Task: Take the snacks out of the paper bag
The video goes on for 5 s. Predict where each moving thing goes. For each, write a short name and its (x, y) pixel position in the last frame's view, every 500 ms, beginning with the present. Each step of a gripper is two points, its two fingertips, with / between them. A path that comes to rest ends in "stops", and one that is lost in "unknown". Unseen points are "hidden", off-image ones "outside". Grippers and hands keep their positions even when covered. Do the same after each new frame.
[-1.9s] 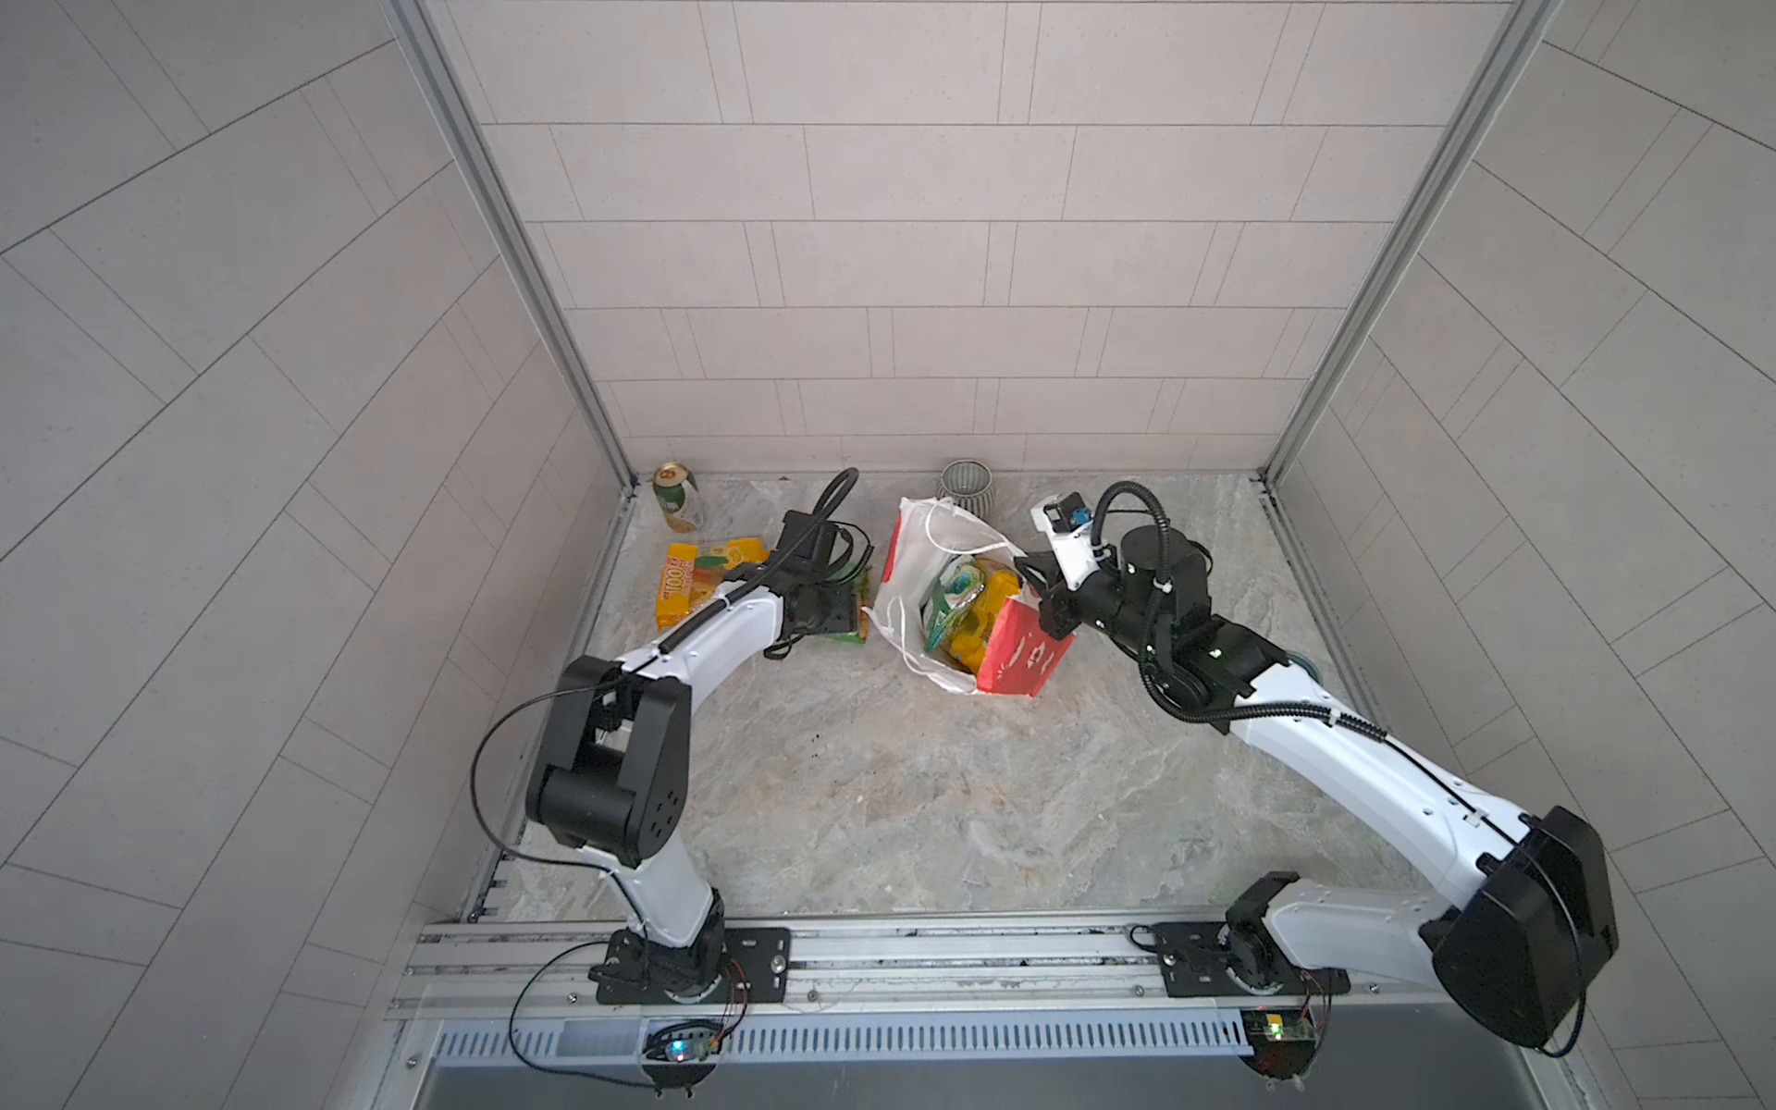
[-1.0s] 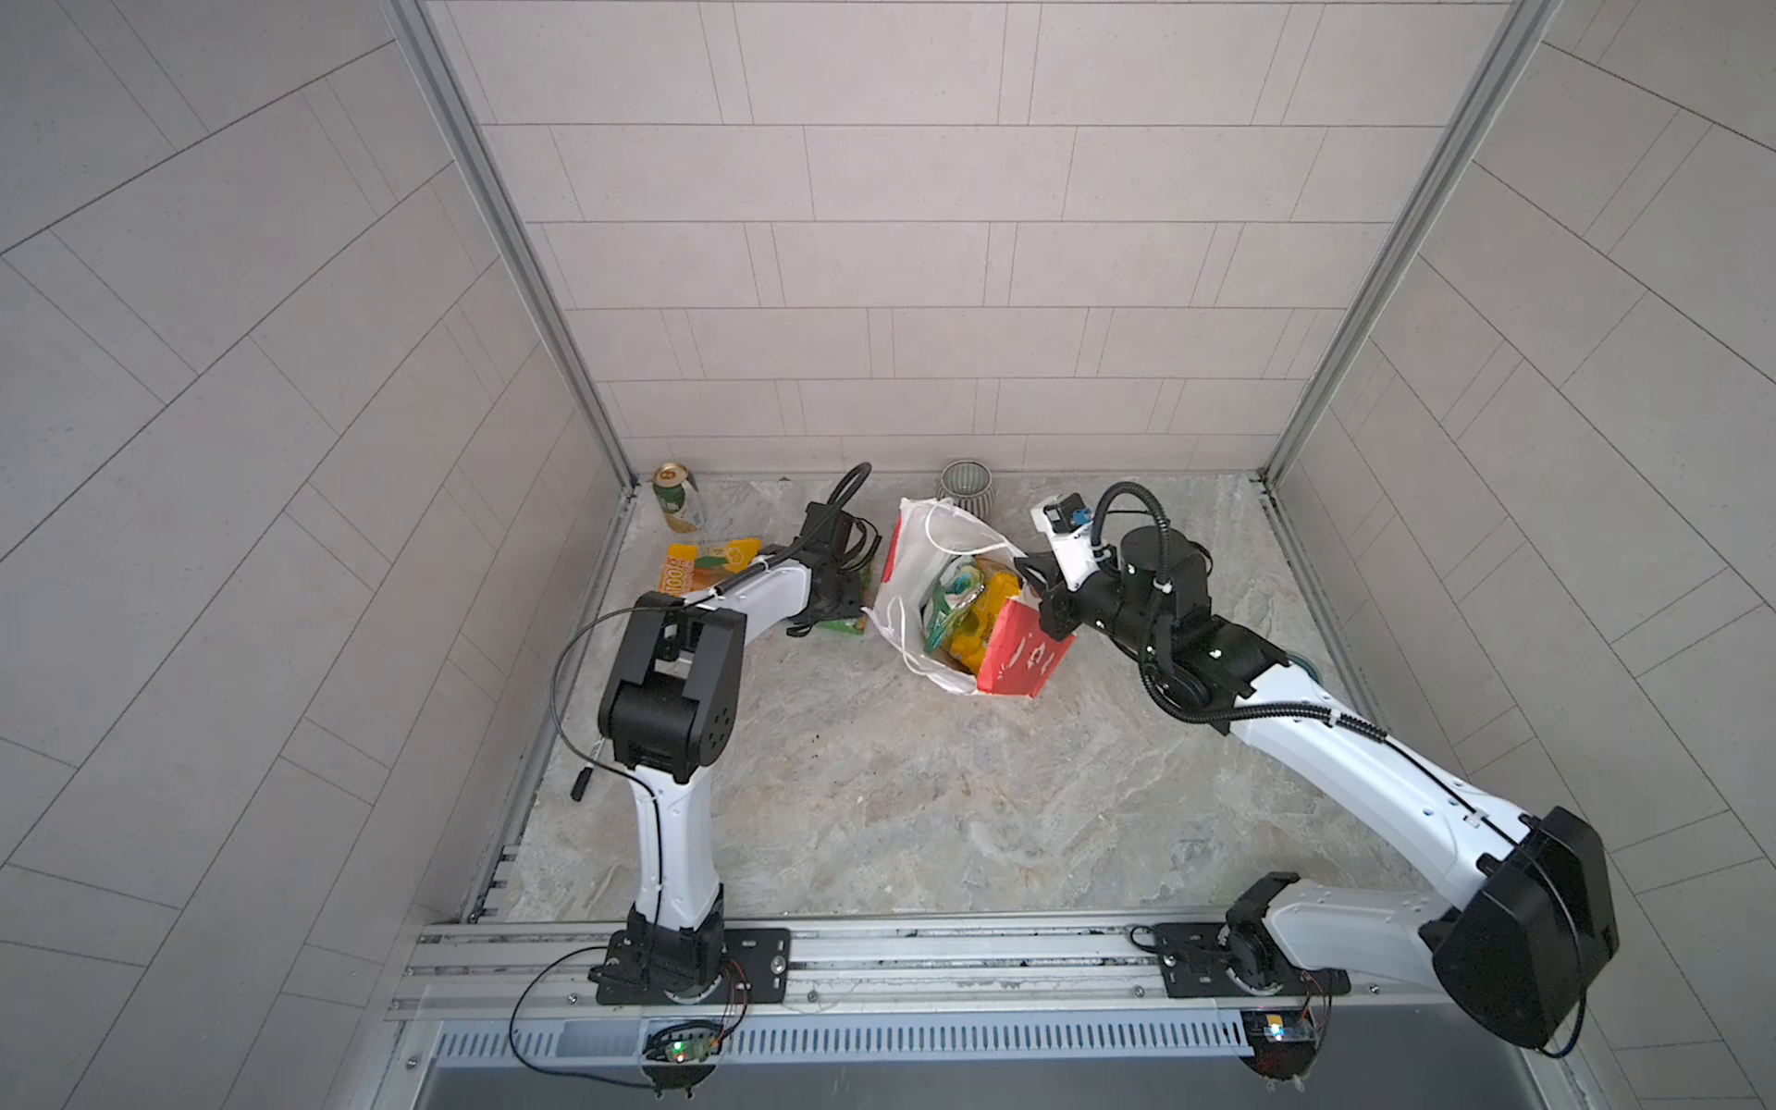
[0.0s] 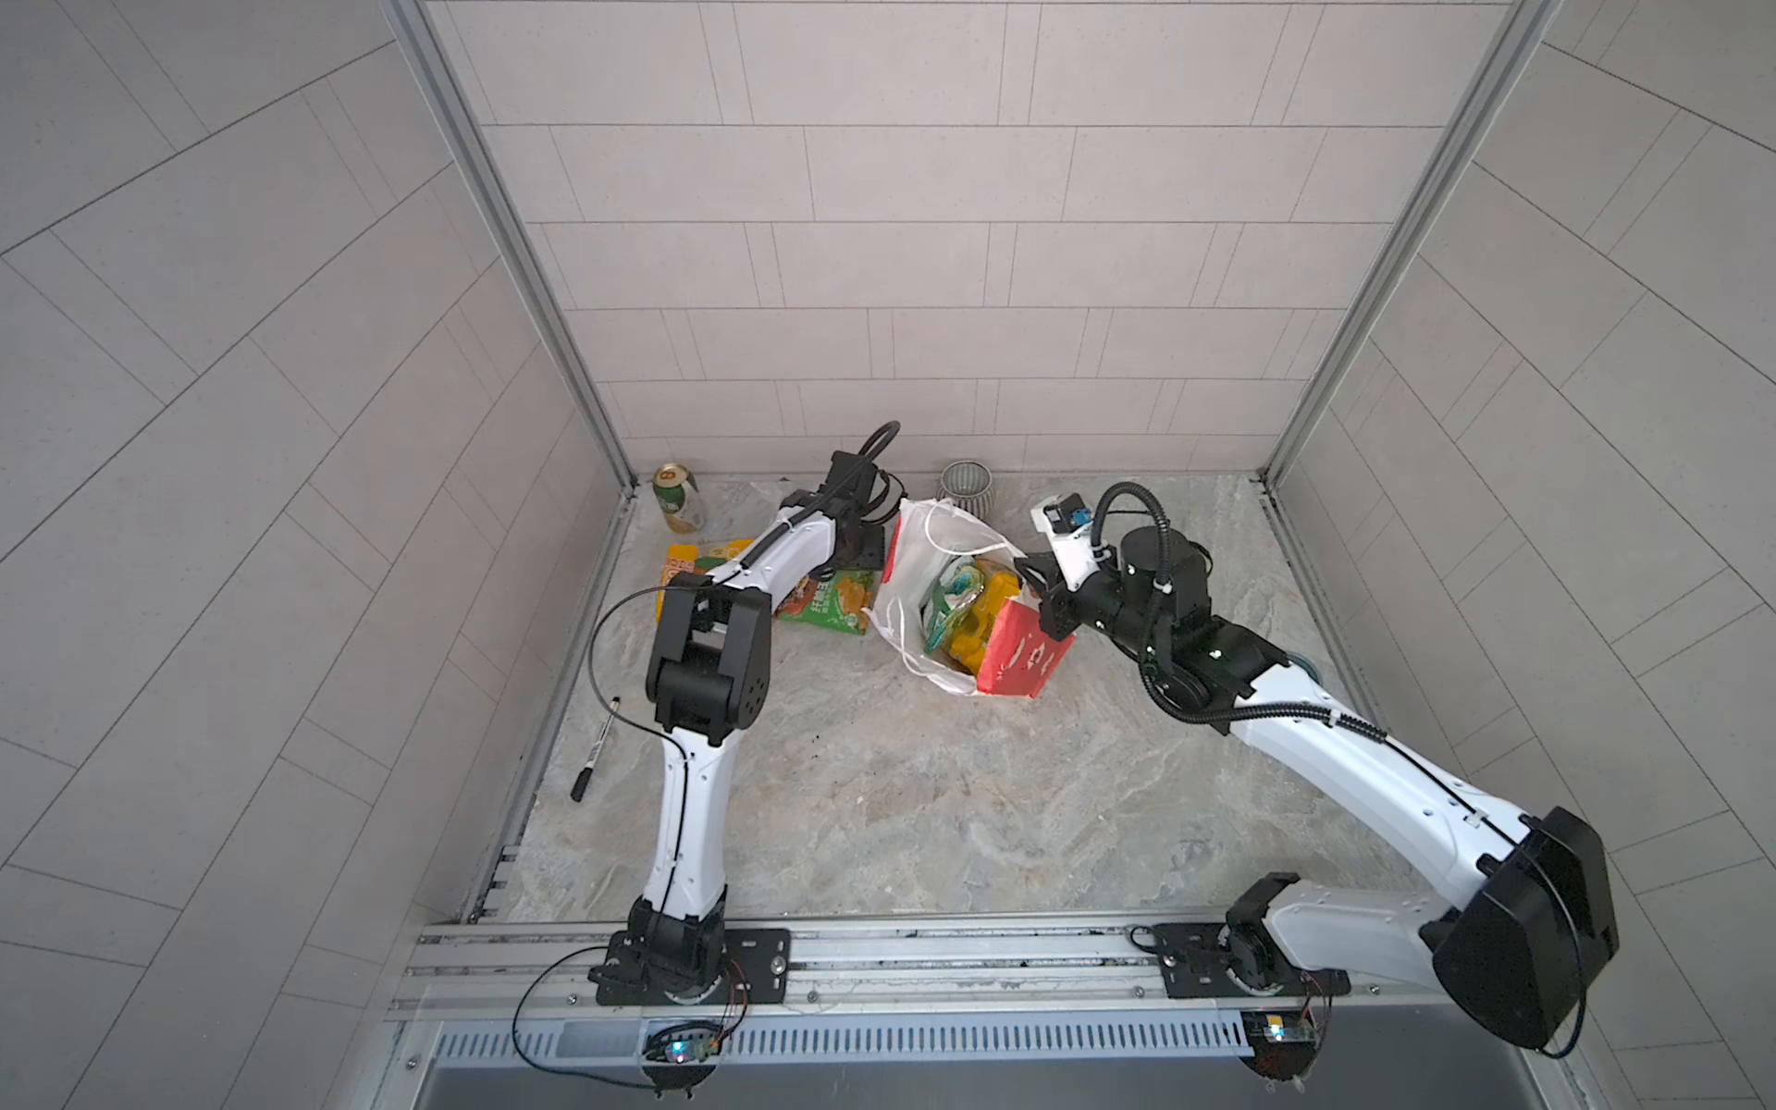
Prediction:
red and white paper bag: (974, 602) (974, 602) (974, 602) (985, 598) (1008, 594) (1013, 594) (1013, 594) (1013, 593) (1013, 592) (1030, 558) (1028, 543)
yellow-green candy packet: (952, 602) (952, 602) (952, 602) (967, 596) hidden (1002, 588) (1002, 588) (1002, 588) (1004, 586) (1021, 554) (1013, 538)
yellow snack pouch: (980, 619) (980, 619) (980, 619) (993, 615) (1026, 606) (1024, 608) (1024, 608) (1025, 607) (1026, 605) (1044, 572) (1042, 554)
left gripper: (857, 566)/(874, 569) (849, 574)/(866, 577) (841, 577)/(857, 580) (845, 562)/(861, 569) (864, 559)/(874, 577) (871, 565)/(879, 590) (896, 572)/(902, 597) stops
right gripper: (1016, 563)/(1021, 572) (1016, 563)/(1021, 572) (1016, 563)/(1021, 572) (1025, 550)/(1031, 558) (1038, 524)/(1048, 541) (1075, 451)/(1092, 481) (1039, 485)/(1058, 514) (1033, 498)/(1050, 519) (1055, 493)/(1066, 507) (1071, 470)/(1079, 478) (1040, 474)/(1048, 482)

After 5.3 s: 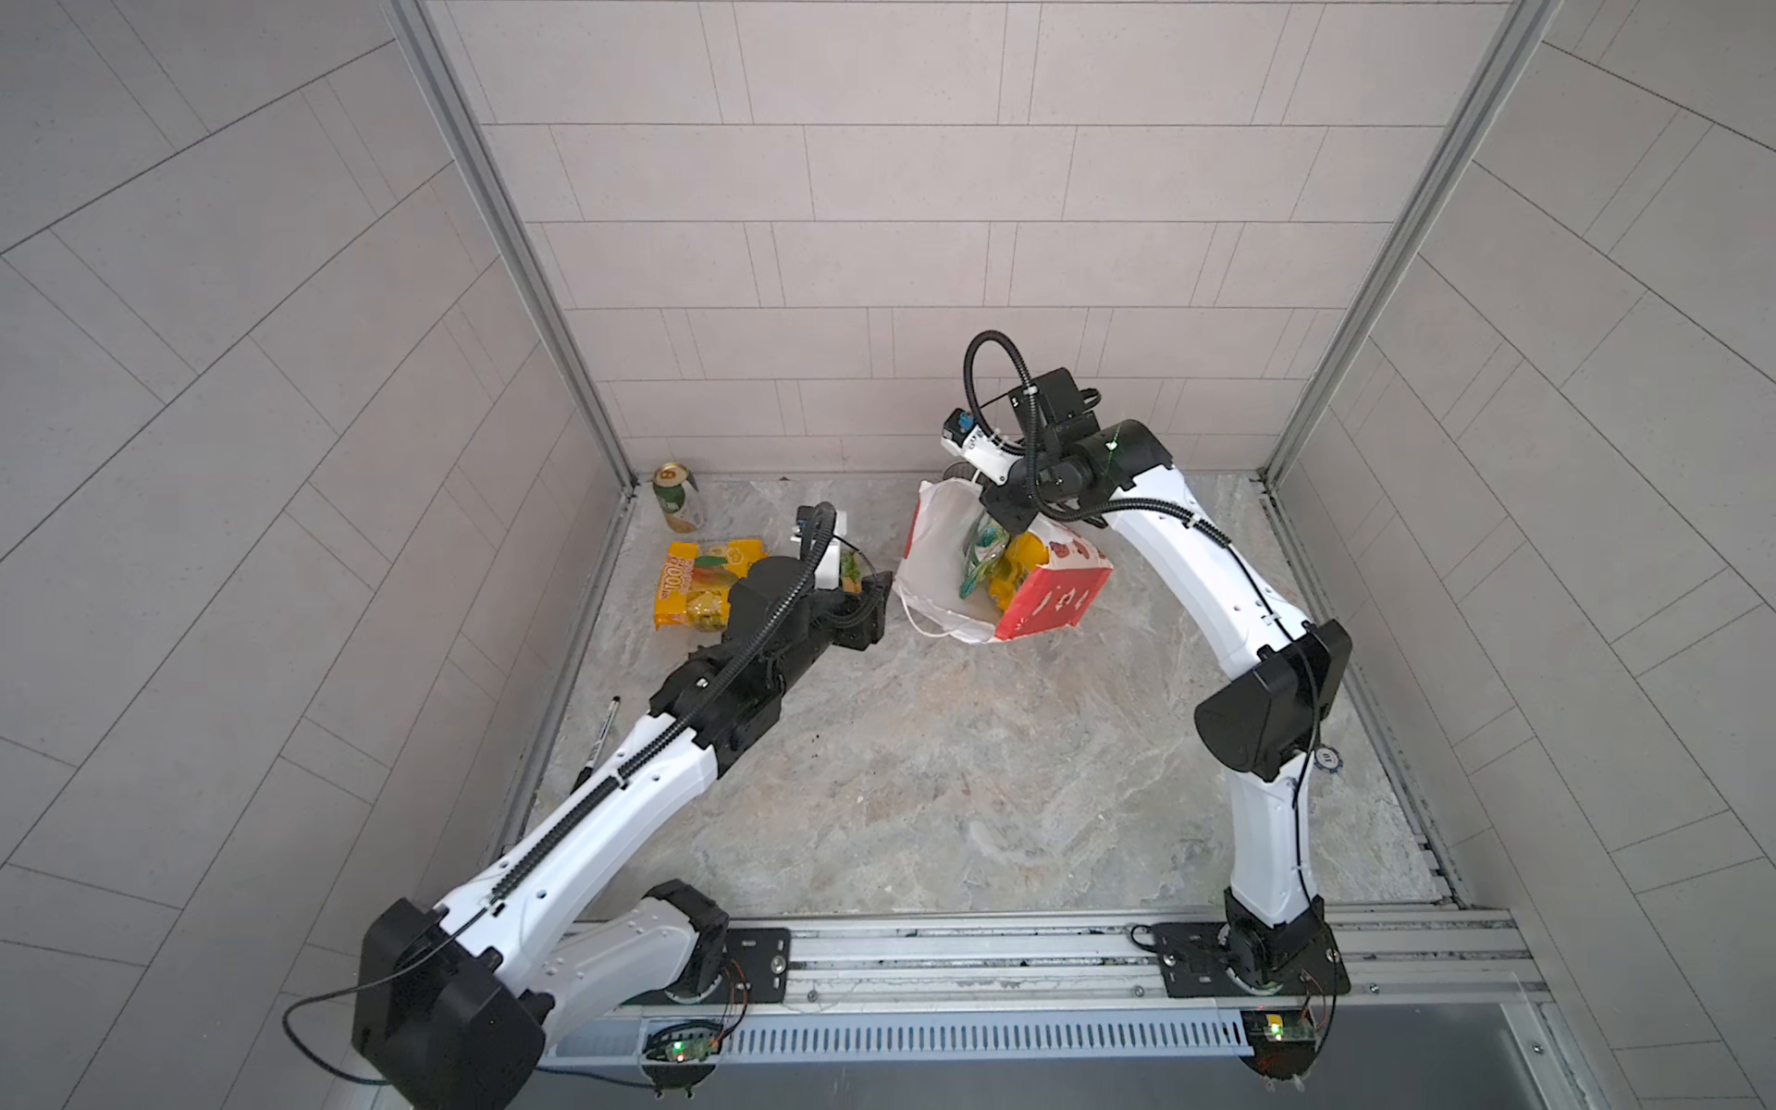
red and white paper bag: (1002, 563) (1002, 605) (1005, 623) (1009, 614) (1013, 606) (1017, 599) stops
yellow-green candy packet: (985, 555) (974, 586) (970, 599) (976, 593) hidden hidden hidden hidden hidden (980, 562) (934, 541)
yellow snack pouch: (1018, 569) (1013, 598) (1010, 609) (1013, 603) stops
left gripper: (880, 577)/(888, 602) (909, 599)/(915, 624) (939, 602)/(945, 625) (980, 589)/(986, 611) (1009, 586)/(1016, 604) (1017, 586)/(1027, 602) (1014, 586)/(1025, 601) (1007, 588)/(1016, 597) (998, 582)/(1006, 590) (984, 576)/(993, 584) (932, 565)/(940, 573)
right gripper: (988, 502)/(996, 511) (981, 539)/(989, 547) (978, 543)/(987, 551) (991, 528)/(1000, 537) (1004, 521)/(1012, 529) stops

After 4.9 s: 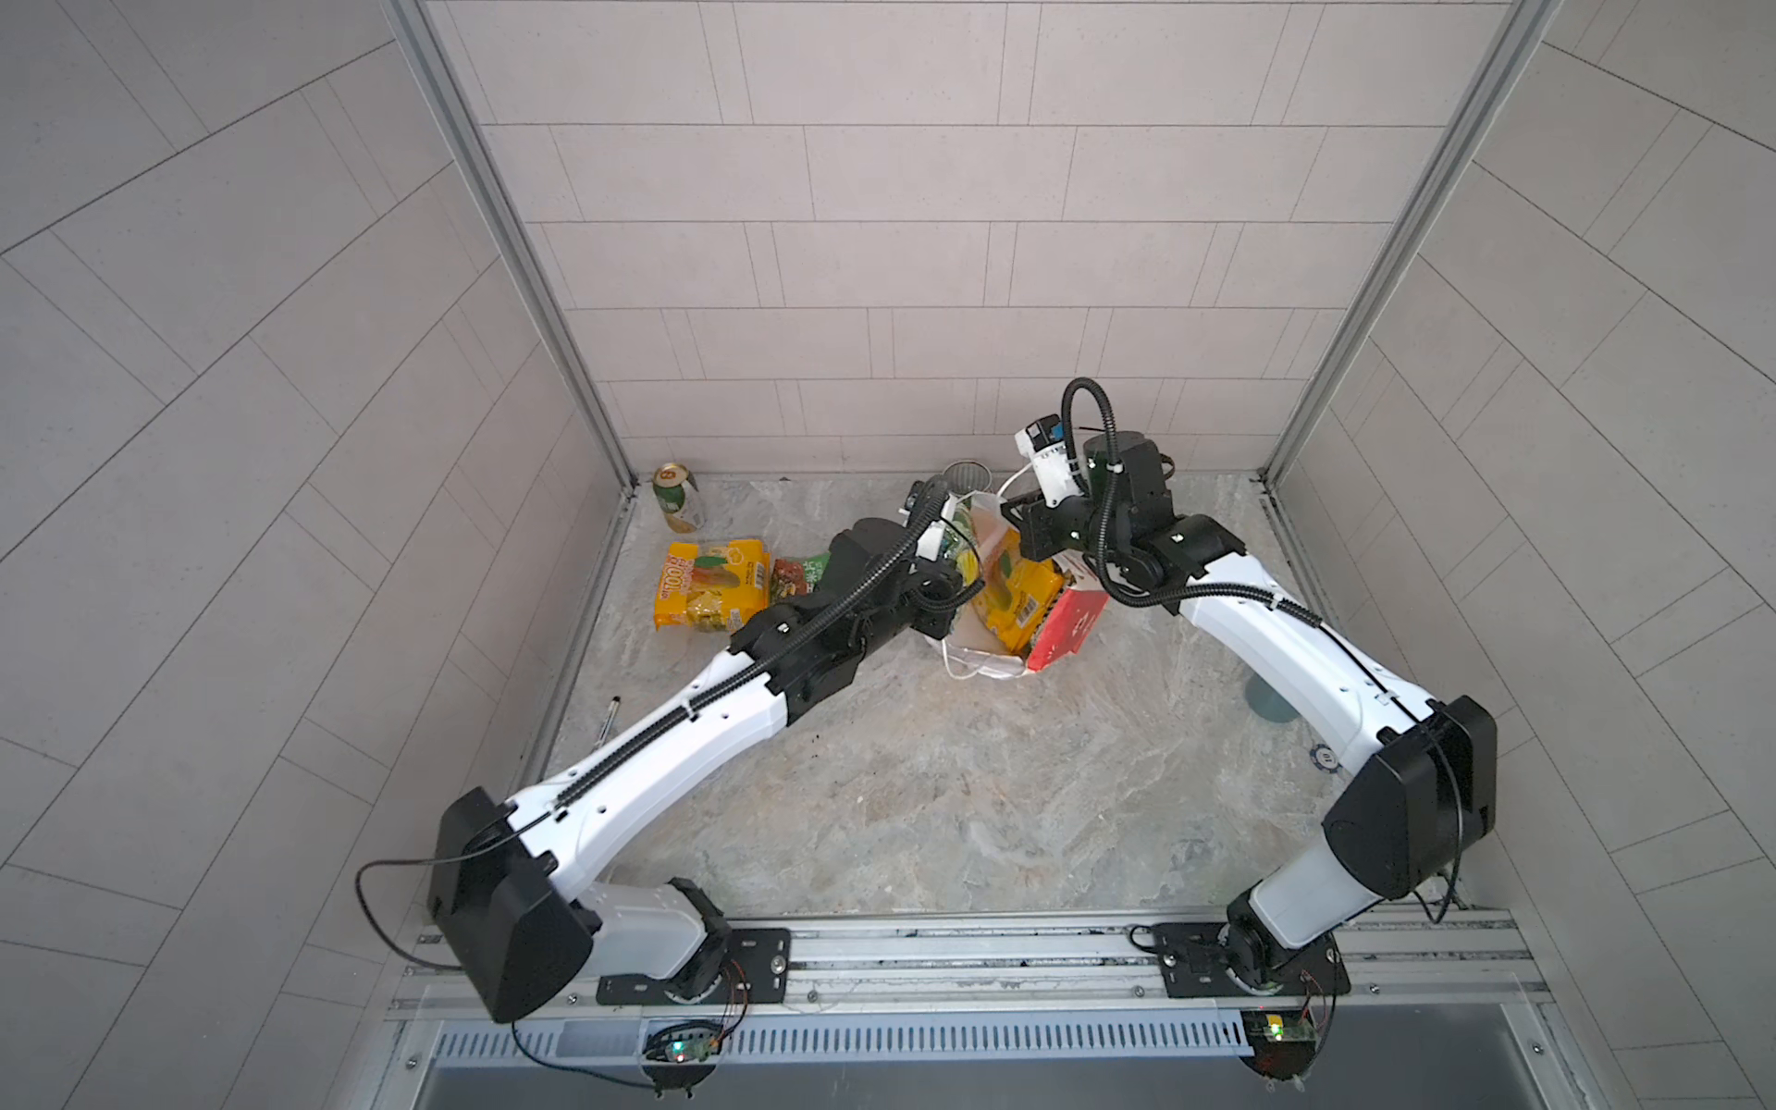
yellow-green candy packet: (960, 547) (833, 516) (789, 567) (762, 606) (735, 644) (734, 655) (735, 669) stops
left gripper: (960, 569)/(968, 577) (821, 549)/(830, 555) (781, 586)/(790, 591) (755, 621)/(764, 627) (729, 656)/(738, 662) (712, 659)/(735, 672) (700, 636)/(726, 661) (769, 597)/(790, 623) (803, 646)/(826, 654) (793, 678)/(820, 676) (773, 680)/(800, 675)

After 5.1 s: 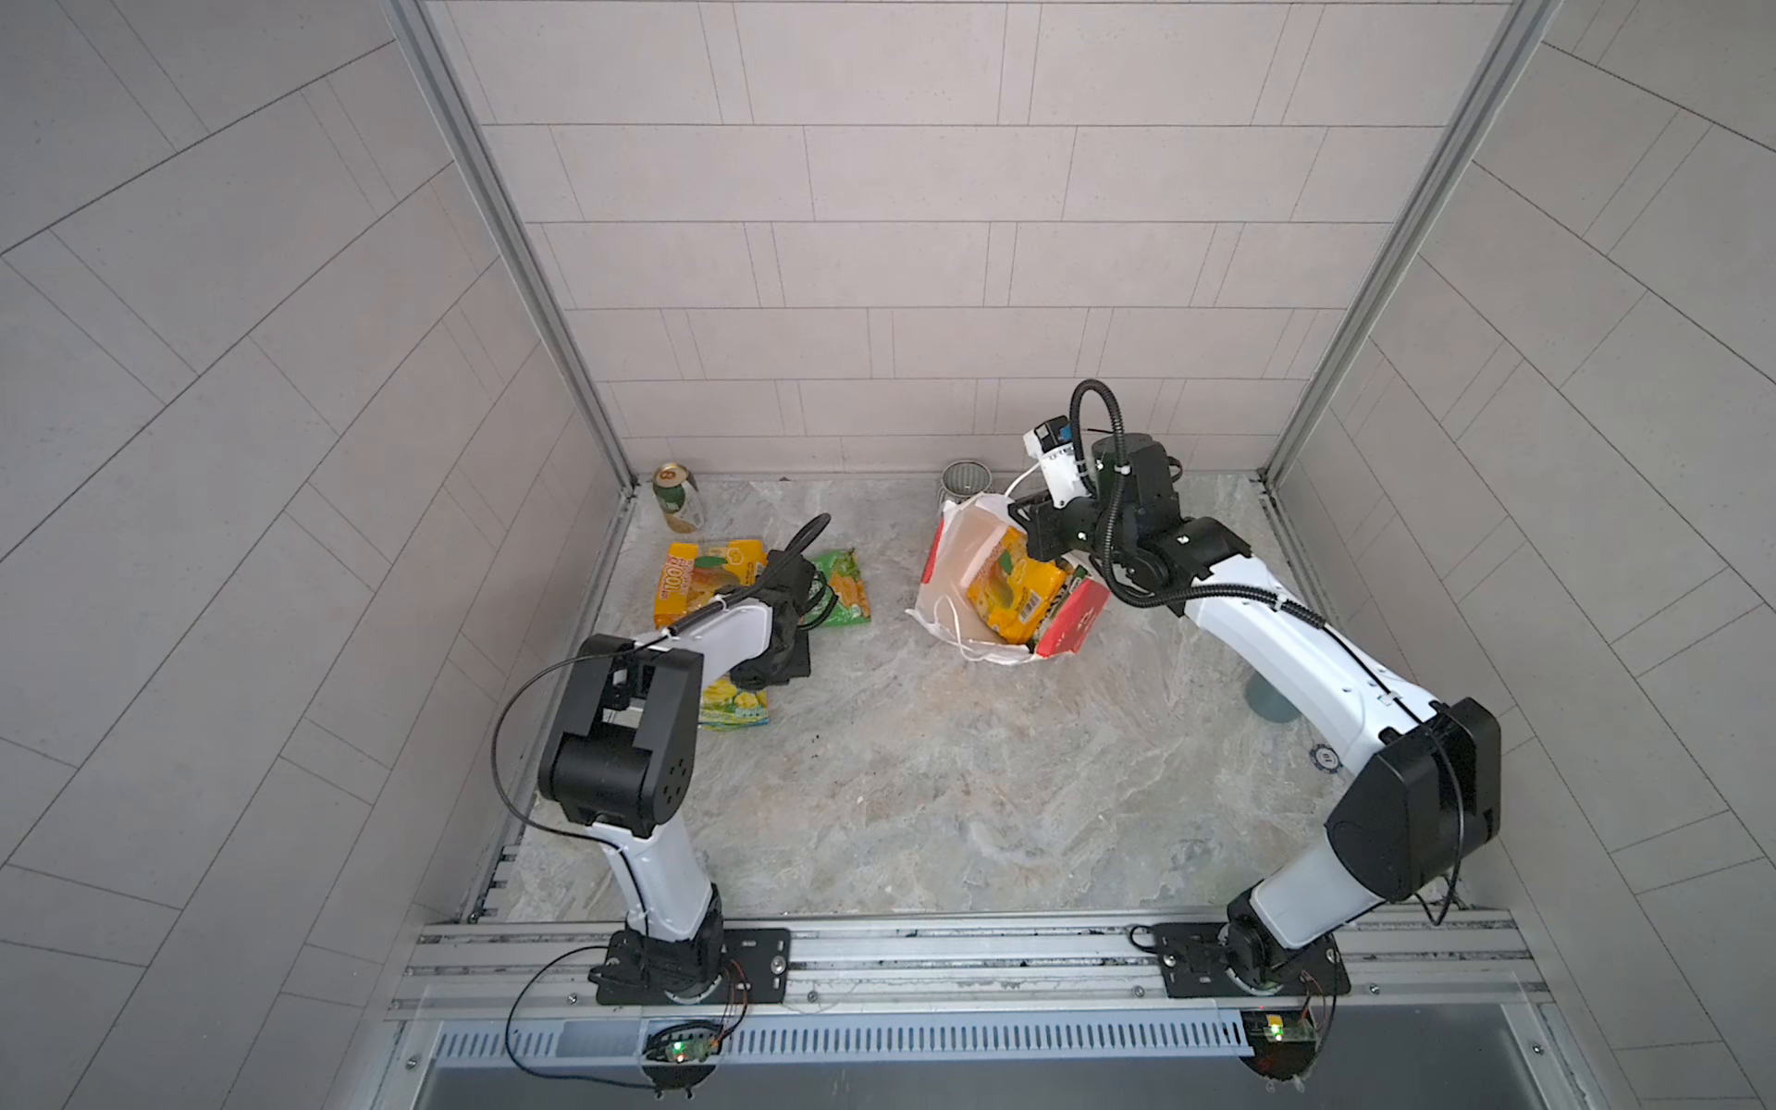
left gripper: (769, 680)/(796, 674) (845, 636)/(867, 641) (921, 592)/(937, 608) (977, 587)/(990, 607) (1016, 601)/(1031, 622) (1023, 601)/(1038, 623) (1018, 605)/(1034, 627) (1023, 613)/(1038, 635) (1035, 611)/(1050, 633) (1040, 600)/(1055, 621) (1037, 597)/(1047, 611)

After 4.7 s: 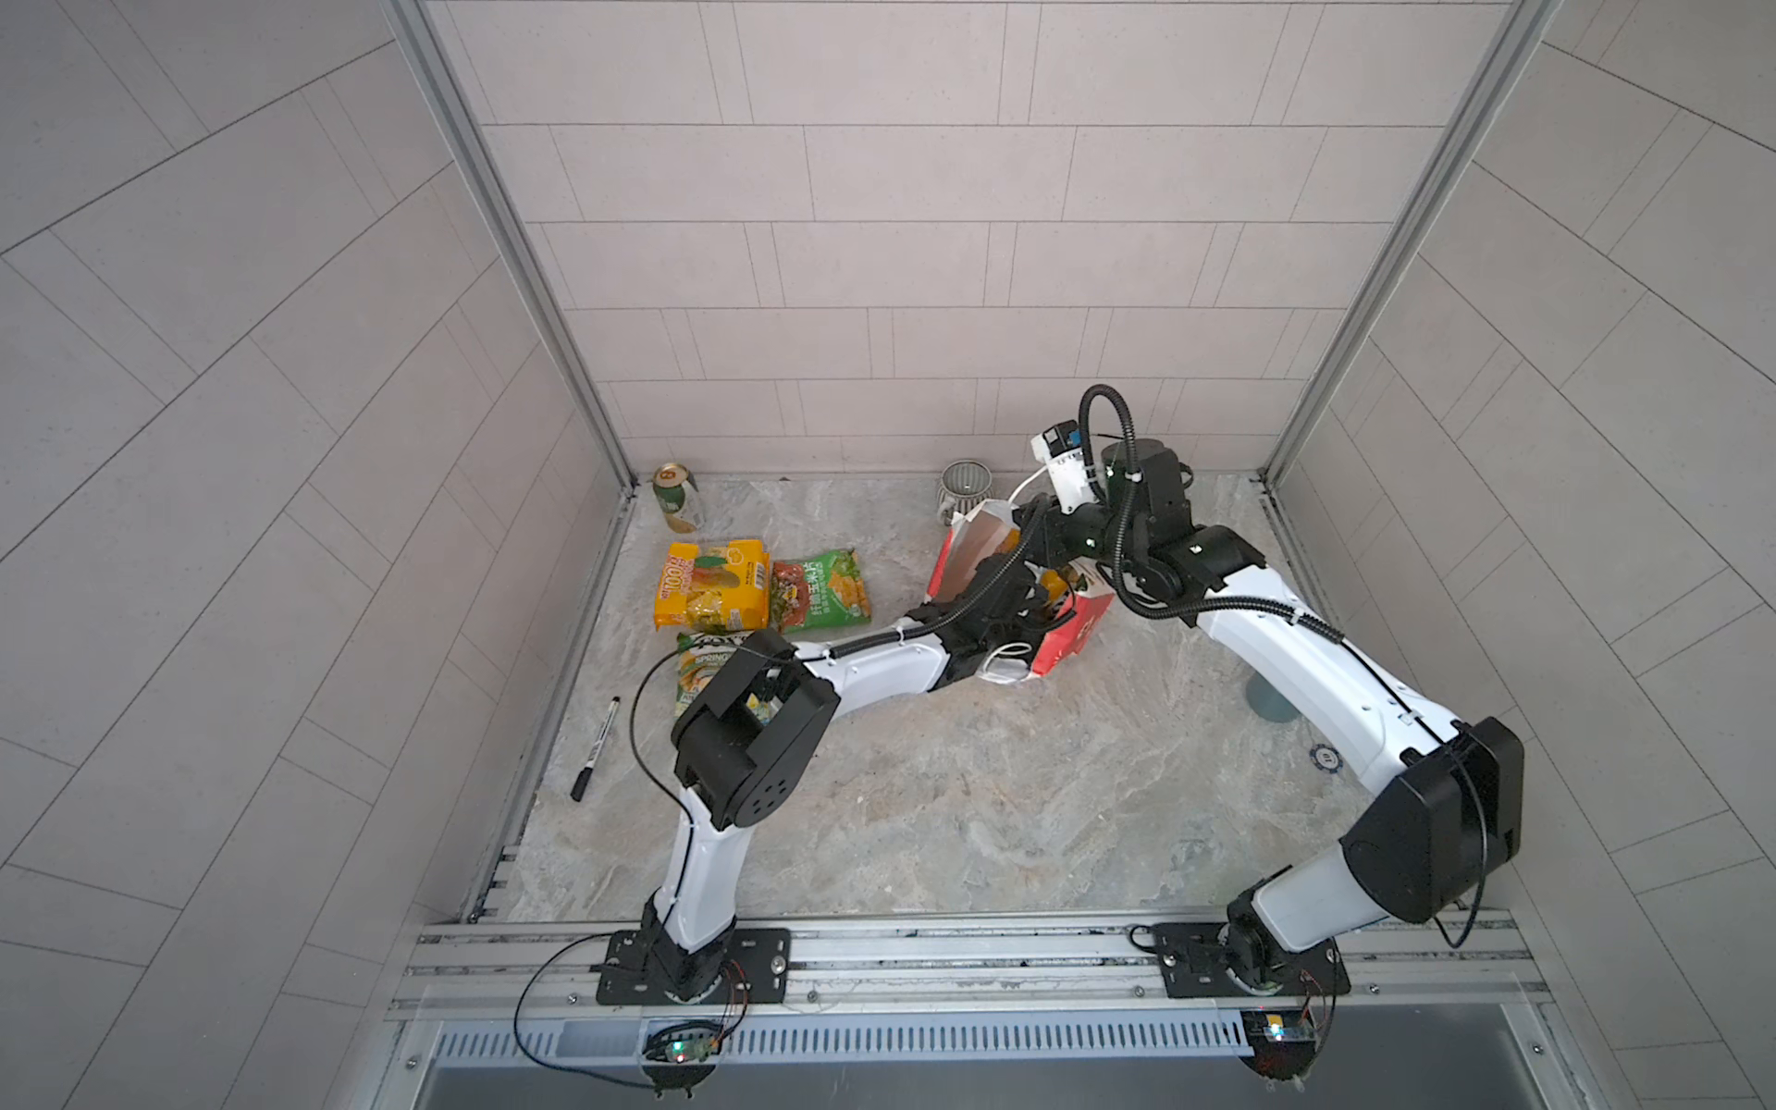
yellow snack pouch: (1032, 580) (1027, 580) (1016, 577) (1005, 572) (947, 551) (815, 593) (798, 610) (813, 608) (817, 623) (828, 635) (847, 640)
left gripper: (1043, 597)/(1057, 616) (1032, 597)/(1041, 608) (1014, 591)/(1022, 600) (1000, 588)/(1008, 597) (932, 560)/(940, 568) (815, 597)/(823, 605) (807, 616)/(815, 624) (823, 612)/(832, 620) (828, 624)/(838, 632) (838, 623)/(852, 630) (857, 607)/(875, 611)

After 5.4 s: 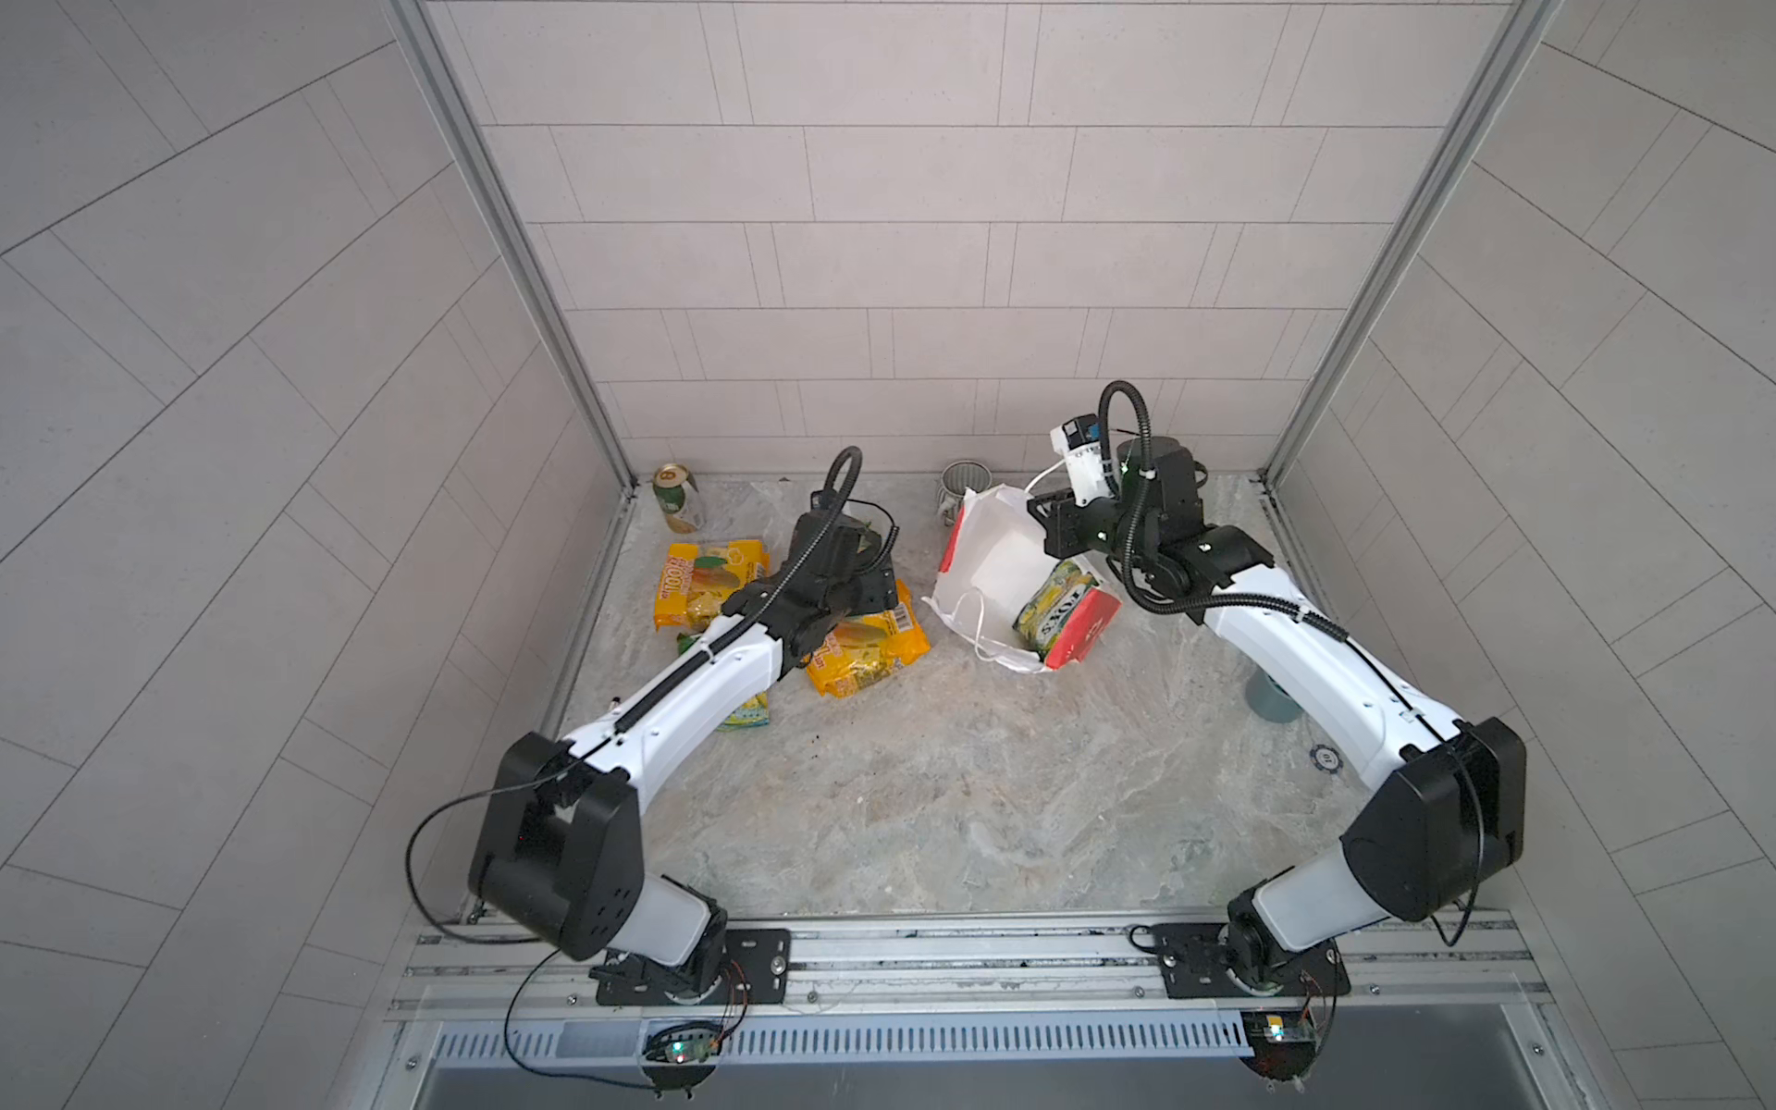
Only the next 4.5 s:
yellow snack pouch: (863, 644) (865, 646) (866, 647) (861, 647) (849, 651) (844, 648) (841, 653) (828, 664) stops
left gripper: (871, 594)/(894, 597) (901, 611)/(920, 611) (913, 605)/(932, 605) (901, 637)/(923, 637) (886, 650)/(908, 650) (867, 606)/(889, 606) (859, 618)/(881, 618) (846, 633)/(869, 633) (860, 552)/(882, 552) (869, 530)/(891, 530)

